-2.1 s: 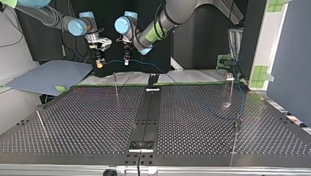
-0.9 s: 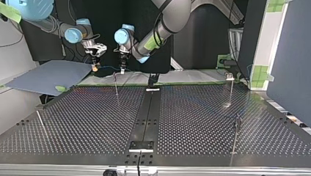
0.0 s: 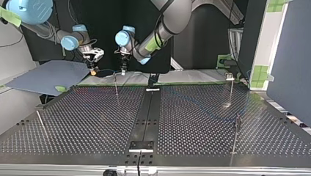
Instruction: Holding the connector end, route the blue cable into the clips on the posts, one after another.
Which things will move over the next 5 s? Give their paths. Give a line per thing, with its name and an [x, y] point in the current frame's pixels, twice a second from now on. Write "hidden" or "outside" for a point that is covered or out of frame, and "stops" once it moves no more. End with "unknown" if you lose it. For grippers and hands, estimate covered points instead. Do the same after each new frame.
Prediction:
robot's left gripper: [123, 74] [122, 75] [123, 77] [123, 77] [124, 80] [122, 81] [123, 79] [124, 83] [127, 87] stops
robot's right gripper: [95, 71] [94, 74] [92, 74] [92, 75] [92, 75] [94, 76] [95, 77] [94, 79] [95, 82] [95, 85] [95, 85]

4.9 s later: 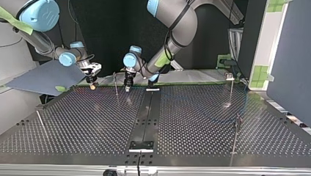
blue cable: [188, 100] [189, 98] [190, 97] [190, 95] stops
robot's left gripper: [127, 89] [129, 85] [124, 80] [122, 75] [121, 72] [118, 71] [120, 71] [121, 71] [114, 68] [123, 83] [125, 84]

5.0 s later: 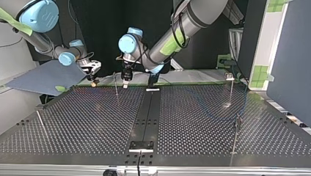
robot's left gripper: [125, 84] [128, 82] [132, 77] [138, 71] [145, 63] [154, 54] [160, 47] stops
robot's right gripper: [96, 82] [96, 82] [96, 82] [96, 82] [96, 82] [90, 81] [84, 82] stops

